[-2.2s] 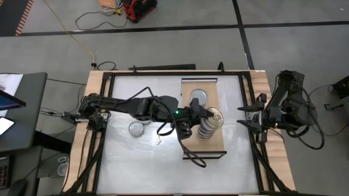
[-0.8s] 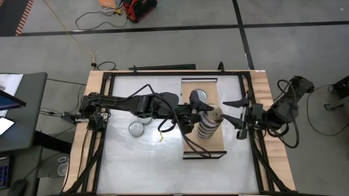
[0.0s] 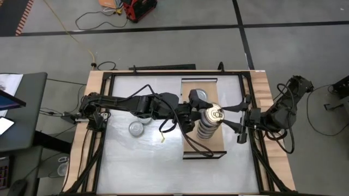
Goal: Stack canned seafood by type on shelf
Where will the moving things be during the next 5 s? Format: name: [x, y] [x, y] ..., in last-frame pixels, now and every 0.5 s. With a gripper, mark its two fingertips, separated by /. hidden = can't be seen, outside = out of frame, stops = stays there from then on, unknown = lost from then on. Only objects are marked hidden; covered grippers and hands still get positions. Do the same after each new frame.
robot's left gripper: [212, 106]/[208, 115] [210, 110]/[205, 117] [211, 113]/[205, 120] [210, 116]/[204, 123] [209, 115]/[204, 123] [208, 112]/[203, 120] [185, 129]/[178, 139] [172, 141]/[167, 150] [165, 116]/[166, 125] [162, 115]/[163, 124] [156, 106]/[159, 114]
robot's right gripper: [220, 120]/[222, 108] [224, 120]/[226, 108] [227, 118]/[228, 106] [227, 118]/[228, 106] [227, 118]/[228, 106] [226, 118]/[227, 106] [232, 117]/[232, 106] [233, 123]/[233, 113] [231, 116]/[233, 107] [228, 117]/[231, 108] [230, 109]/[234, 100]

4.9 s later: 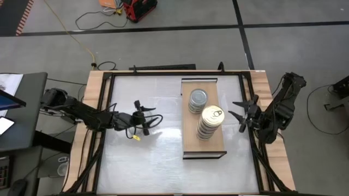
small silver can: [136, 129] [136, 129] [136, 129] [136, 129] [136, 129] [136, 129] [140, 137] [143, 139] [145, 141] hidden hidden
robot's left gripper: [157, 109]/[159, 117] [156, 103]/[159, 110] [151, 118]/[153, 125] [141, 133]/[142, 140] [137, 132]/[137, 138] [136, 134]/[136, 136] [137, 142]/[137, 142] [145, 143]/[145, 143] [148, 144]/[148, 152] [145, 132]/[144, 143] [142, 132]/[140, 140]
robot's right gripper: [229, 111]/[233, 102] [235, 103]/[238, 95] [234, 104]/[237, 96] [234, 103]/[238, 95] [235, 102]/[238, 94] [235, 102]/[238, 94] [235, 102]/[238, 94] [235, 102]/[238, 94] [235, 102]/[238, 94] [233, 104]/[237, 97] [233, 104]/[236, 97]

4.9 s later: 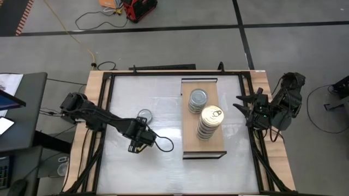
small silver can: hidden hidden [165, 99] [169, 94] [177, 87] [185, 88] [195, 90] [195, 91] stops
robot's left gripper: [142, 131]/[140, 140] [140, 136]/[139, 141] [155, 108]/[157, 113] [172, 85]/[173, 89] [181, 78]/[181, 80] [189, 77]/[188, 78] [200, 82]/[199, 83] [200, 84]/[200, 85] [201, 85]/[201, 87] [201, 86]/[201, 91] [201, 87]/[200, 95]

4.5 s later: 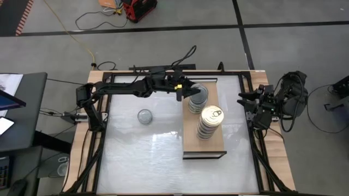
robot's left gripper: [201, 86]/[201, 91] [201, 87]/[200, 95] [196, 87]/[197, 95] [192, 86]/[194, 94] [189, 82]/[190, 91] [191, 82]/[193, 91] [192, 83]/[195, 92] [192, 89]/[193, 98] [187, 86]/[187, 97] [160, 107]/[161, 117] [152, 112]/[155, 120]
robot's right gripper: [237, 101]/[239, 95] [237, 101]/[239, 95] [237, 101]/[239, 95] [237, 101]/[239, 95] [237, 101]/[239, 95] [237, 102]/[238, 95] [237, 102]/[238, 95] [237, 102]/[238, 95] [237, 102]/[238, 95] [235, 108]/[236, 100] [228, 114]/[232, 105]

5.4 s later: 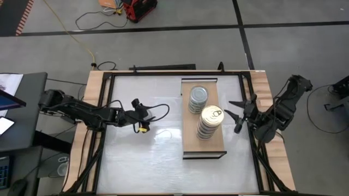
small silver can: [145, 117] [145, 117] [145, 117] [145, 117] [145, 117] [145, 118] [149, 127] [154, 133] [154, 134] [154, 133] [155, 131]
robot's left gripper: [153, 108]/[156, 116] [153, 106]/[157, 114] [150, 117]/[152, 125] [145, 120]/[146, 127] [145, 121]/[145, 126] [145, 124]/[145, 124] [146, 126]/[146, 126] [146, 127]/[146, 128] [149, 135]/[148, 144] [151, 136]/[150, 141] [152, 138]/[152, 138]

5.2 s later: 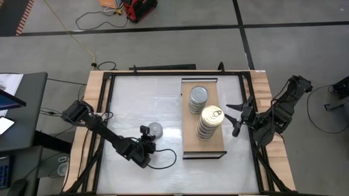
small silver can: [155, 130] [161, 147] [162, 154] [162, 154] [162, 146] [163, 131] [163, 130] [163, 130] [163, 129] [163, 126] [158, 115]
robot's left gripper: [152, 137]/[152, 138] [152, 140]/[152, 140] [155, 144]/[155, 149] [160, 141]/[161, 147] [158, 137]/[158, 138] [152, 128]/[152, 128] [153, 128]/[155, 132] [155, 129]/[161, 137] [160, 127]/[167, 136] [159, 119]/[168, 126] [150, 117]/[158, 124]

